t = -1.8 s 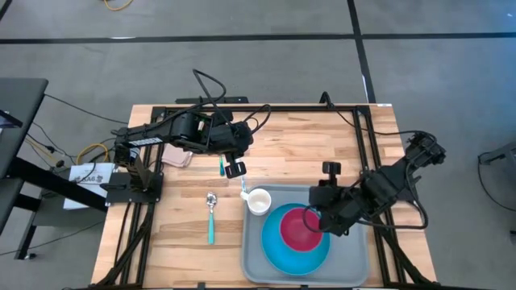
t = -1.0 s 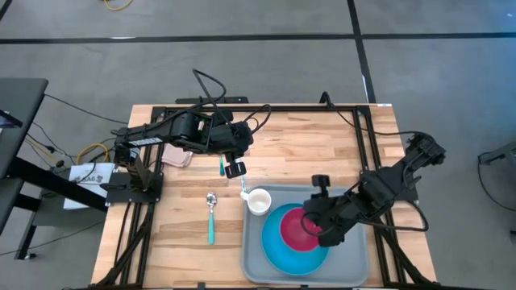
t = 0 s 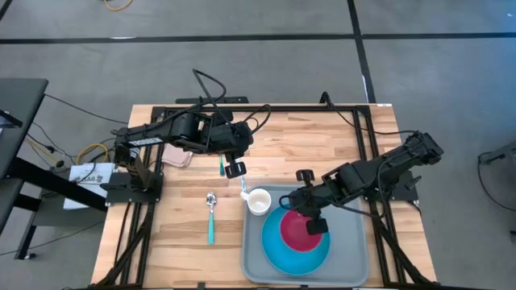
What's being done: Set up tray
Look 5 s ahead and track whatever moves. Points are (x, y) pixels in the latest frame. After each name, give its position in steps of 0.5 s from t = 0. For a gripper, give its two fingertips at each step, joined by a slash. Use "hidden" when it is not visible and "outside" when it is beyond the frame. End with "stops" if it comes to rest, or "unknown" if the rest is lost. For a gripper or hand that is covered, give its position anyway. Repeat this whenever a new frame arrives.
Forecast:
robot's left gripper: (244, 143)/(245, 147) (244, 143)/(245, 147) (244, 143)/(245, 147) (244, 143)/(245, 147) (253, 139)/(253, 144) (253, 135)/(254, 140) (202, 106)/(205, 110) (177, 137)/(181, 139) (187, 148)/(190, 149) (183, 153)/(186, 154) (184, 155)/(187, 156)
robot's right gripper: (296, 210)/(295, 206) (290, 213)/(289, 209) (281, 188)/(281, 184) (282, 190)/(282, 187) (282, 190)/(282, 187) (284, 190)/(284, 186) (300, 186)/(300, 182) (301, 180)/(301, 177) (298, 179)/(298, 176) (299, 164)/(299, 161) (299, 156)/(300, 153)

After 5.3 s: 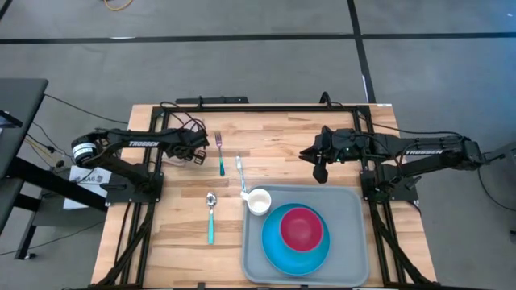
pink napkin: (181, 147) (181, 147) (182, 147) (184, 147) (185, 147) (191, 145) (206, 145) (224, 147) (235, 152) (243, 164) (244, 167)
fork with teal handle: (220, 154) (220, 154) (220, 154) (220, 154) (220, 154) (220, 154) (224, 154) (229, 155) stops
robot's left gripper: (182, 151)/(185, 152) (186, 152)/(189, 153) (191, 151)/(195, 153) (194, 151)/(201, 155) (193, 155)/(200, 158) (197, 159)/(197, 160) (212, 161)/(212, 161) (217, 159)/(217, 159) (221, 166)/(221, 166) (232, 168)/(232, 168) (232, 175)/(232, 175)
robot's right gripper: (299, 157)/(300, 154) (299, 157)/(300, 154) (299, 157)/(300, 154) (299, 157)/(300, 154) (299, 157)/(300, 154) (298, 152)/(298, 149) (285, 150)/(287, 148) (279, 144)/(280, 142) (263, 163)/(262, 156) (246, 175)/(245, 162) (242, 171)/(242, 159)

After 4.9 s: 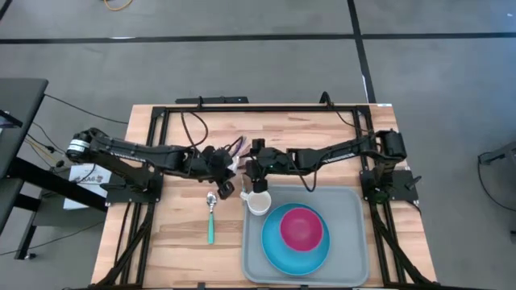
pink napkin: (244, 167) (244, 169) (244, 170) (248, 170) (253, 171) (289, 162) (326, 197) (336, 217) (339, 230) (342, 242) (342, 242)
robot's left gripper: (234, 174)/(235, 174) (230, 178)/(230, 178) (234, 183)/(235, 183) (233, 181)/(233, 181) (232, 183)/(233, 188) (231, 183)/(233, 190) (229, 186)/(231, 193) (229, 185)/(232, 192) (229, 184)/(232, 191) (230, 184)/(232, 191) (233, 177)/(235, 184)
robot's right gripper: (241, 170)/(241, 158) (238, 178)/(236, 165) (239, 180)/(238, 167) (244, 173)/(244, 172) (256, 162)/(256, 161) (287, 143)/(287, 142) (324, 192)/(324, 191) (339, 229)/(339, 229) (346, 234)/(346, 229) (359, 245)/(359, 239) (355, 267)/(355, 261)

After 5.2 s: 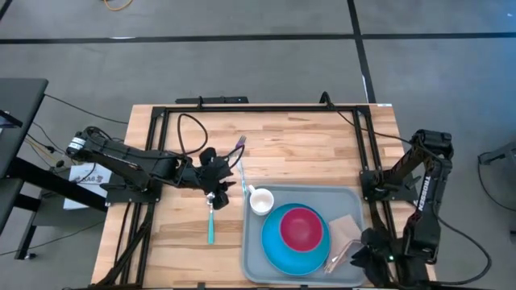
robot's left gripper: (234, 174)/(236, 181) (232, 144)/(236, 151) (230, 134)/(234, 141) (236, 141)/(240, 147) (241, 155)/(244, 161) stops
robot's right gripper: (351, 263)/(352, 258) (344, 256)/(347, 254) (341, 250)/(345, 247) (339, 260)/(342, 258) (337, 257)/(341, 256) (342, 261)/(347, 261) (342, 248)/(347, 249) (341, 247)/(345, 247) (338, 242)/(343, 243) (340, 246)/(345, 248) (346, 238)/(351, 240)

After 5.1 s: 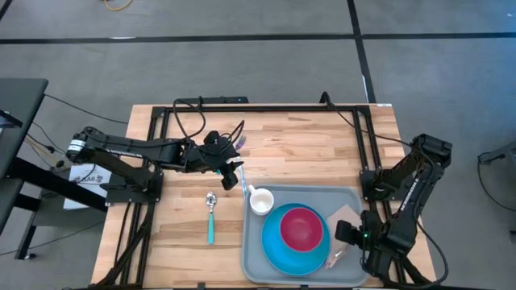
pink napkin: (343, 234) (343, 234) (343, 234) (345, 228) (347, 222) stops
robot's right gripper: (347, 237)/(352, 239) (353, 236)/(358, 238) (352, 218)/(357, 220) (353, 202)/(358, 203) (354, 200)/(359, 200) (346, 210)/(351, 210) (339, 232)/(344, 233) (352, 249)/(357, 251) (349, 235)/(355, 236) (351, 234)/(357, 236) (368, 250)/(374, 250)

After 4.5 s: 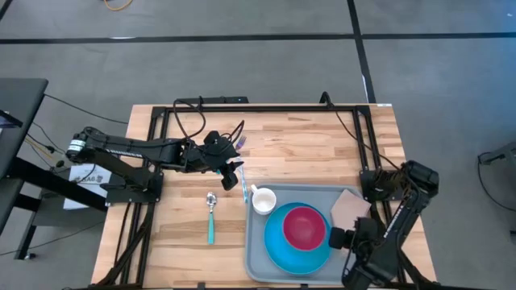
magenta bowl: (304, 228) (304, 228) (304, 228) (304, 228) (302, 227) (295, 224) (289, 221) stops
robot's right gripper: (351, 234)/(357, 236) (368, 250)/(374, 250) (364, 250)/(370, 250) (352, 254)/(358, 255) (338, 244)/(343, 245) (323, 234)/(328, 233) (321, 228)/(326, 226) (344, 252)/(352, 251) (338, 251)/(351, 250) stops

